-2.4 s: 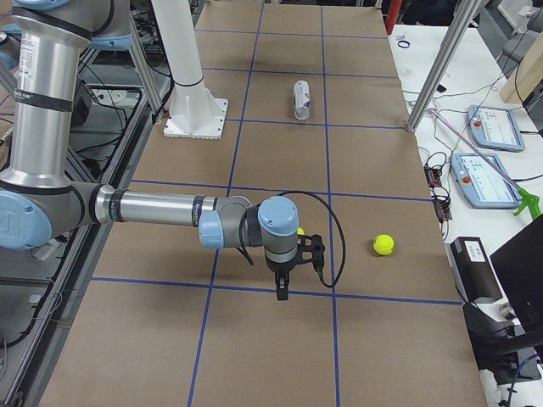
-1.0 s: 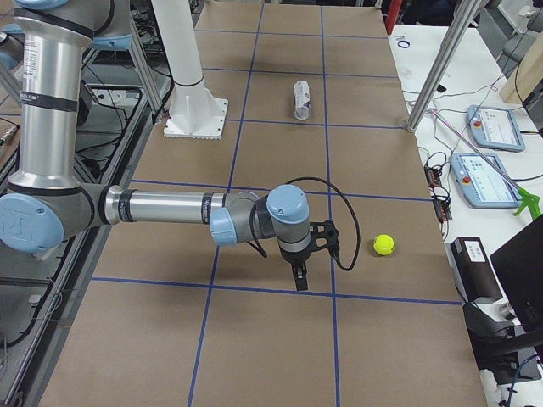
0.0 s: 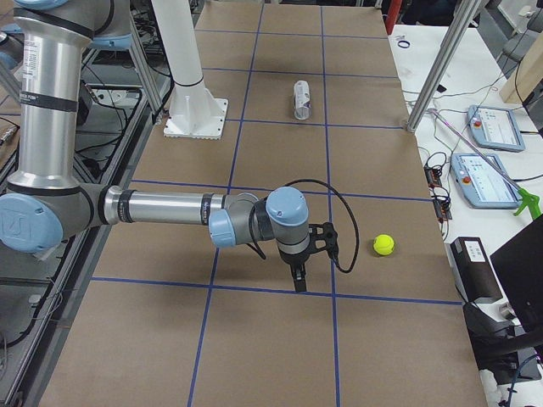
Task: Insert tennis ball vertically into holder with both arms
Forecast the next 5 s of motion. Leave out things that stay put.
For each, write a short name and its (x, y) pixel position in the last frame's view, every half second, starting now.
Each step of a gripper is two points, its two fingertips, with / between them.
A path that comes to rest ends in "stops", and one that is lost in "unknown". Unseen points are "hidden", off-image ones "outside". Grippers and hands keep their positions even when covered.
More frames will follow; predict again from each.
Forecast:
robot's left gripper: outside (340, 4)/(327, 11) (347, 26)/(331, 32) (335, 59)/(317, 64) (325, 76)/(306, 80) (320, 90)/(301, 94) (317, 99)/(298, 102) (313, 103)/(295, 107) (312, 107)/(294, 110) (312, 109)/(294, 112) (312, 112)/(294, 115)

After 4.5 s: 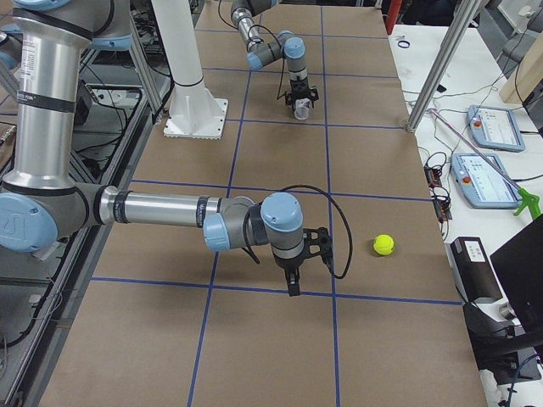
clear tennis ball can: (302, 100) (302, 100) (303, 101) (305, 99) (307, 98) (307, 93) (306, 88) (313, 89) (322, 91) (332, 94) (331, 97)
robot's left gripper: (312, 109)/(294, 112) (312, 112)/(294, 115) (312, 113)/(296, 116) (313, 113)/(298, 116) (318, 109)/(302, 113) (320, 99)/(302, 104) (318, 85)/(300, 90) (324, 70)/(306, 74) (339, 65)/(323, 71) (346, 74)/(334, 79) (341, 82)/(330, 87)
robot's right gripper: (292, 261)/(295, 290) (292, 261)/(295, 290) (292, 261)/(295, 290) (292, 260)/(296, 290) (292, 260)/(296, 289) (293, 259)/(296, 289) (293, 259)/(296, 289) (293, 259)/(297, 288) (293, 258)/(297, 287) (293, 254)/(298, 283) (294, 250)/(299, 279)

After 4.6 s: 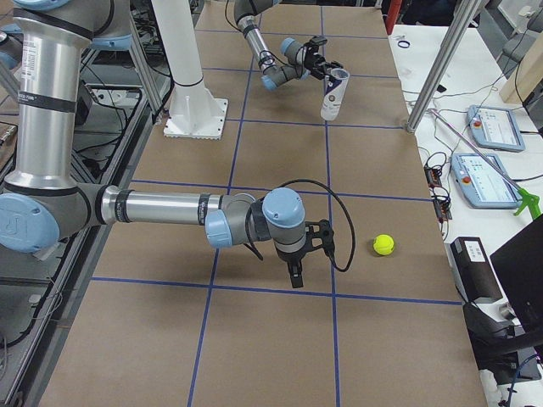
clear tennis ball can: (334, 94) (330, 98) (326, 102) (322, 104) stops
robot's left gripper: (346, 76)/(334, 81) (339, 83)/(328, 88) (336, 85)/(323, 90) (335, 86)/(322, 91) (328, 91)/(314, 98) (327, 92)/(313, 98) (328, 91)/(314, 99) stops
robot's right gripper: (294, 253)/(298, 282) (294, 250)/(299, 279) (296, 248)/(299, 277) (298, 246)/(299, 276) (298, 243)/(298, 272) (301, 227)/(300, 254) (302, 225)/(301, 250) (301, 222)/(300, 246) (301, 219)/(299, 242) (297, 224)/(296, 246) (294, 228)/(294, 248)

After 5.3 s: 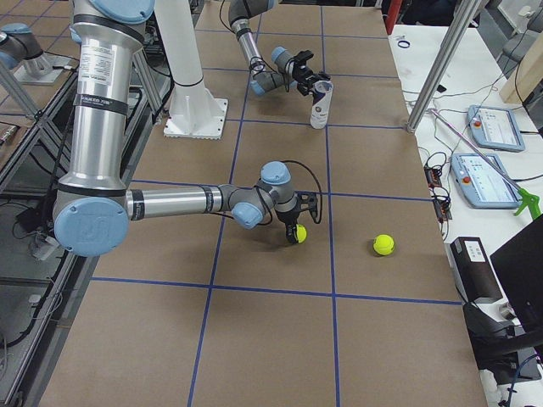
yellow tennis ball: (297, 233) (311, 190) (324, 146) (331, 110) (330, 81) (327, 82) (323, 91) (320, 104) (316, 118) stops
robot's right gripper: (296, 227)/(296, 242) (315, 195)/(316, 209) (332, 144)/(330, 158) (332, 97)/(327, 110) (331, 73)/(325, 84) (328, 72)/(323, 83) (326, 73)/(321, 84) (327, 70)/(320, 84) (327, 71)/(321, 85) (341, 92)/(338, 107) (357, 142)/(357, 159)

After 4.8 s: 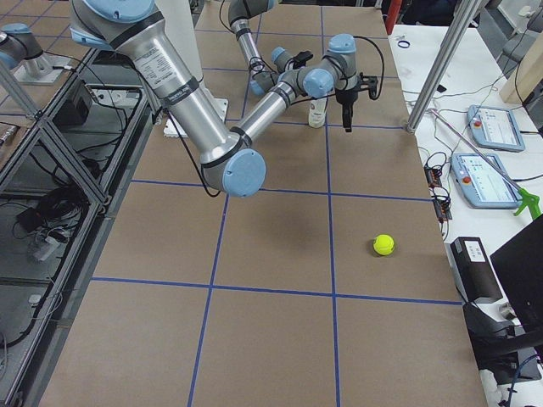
yellow tennis ball: (384, 244) (384, 244) (384, 244) (384, 244) (384, 244) (386, 246) (380, 201) (374, 153) (353, 115) (335, 85) (325, 77)
robot's right gripper: (350, 119)/(349, 135) (370, 175)/(373, 194) (379, 217)/(385, 237) (381, 229)/(388, 250) (377, 237)/(384, 256) (378, 245)/(382, 258) (385, 210)/(387, 223) (372, 152)/(370, 165) (351, 98)/(349, 111) (328, 86)/(331, 96) (318, 79)/(322, 88)

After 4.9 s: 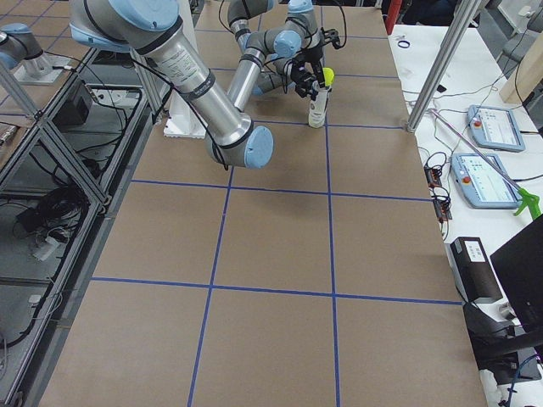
yellow tennis ball: (325, 76) (323, 78) (321, 79) (319, 83) (318, 95) (317, 104) stops
robot's left gripper: (330, 92)/(316, 101) (330, 92)/(316, 101) (330, 92)/(316, 101) (330, 92)/(316, 101) (330, 92)/(316, 101) (331, 90)/(316, 98) (333, 82)/(318, 91) (340, 70)/(325, 78) (348, 56)/(334, 65) (361, 37)/(347, 47) (366, 13)/(354, 23)
robot's right gripper: (319, 79)/(322, 88) (314, 77)/(318, 85) (313, 75)/(317, 84) (312, 72)/(318, 82) (311, 70)/(318, 82) (318, 70)/(324, 82) (344, 95)/(353, 108) (361, 151)/(372, 169) (342, 232)/(352, 258) (322, 267)/(328, 295) (322, 267)/(328, 296)

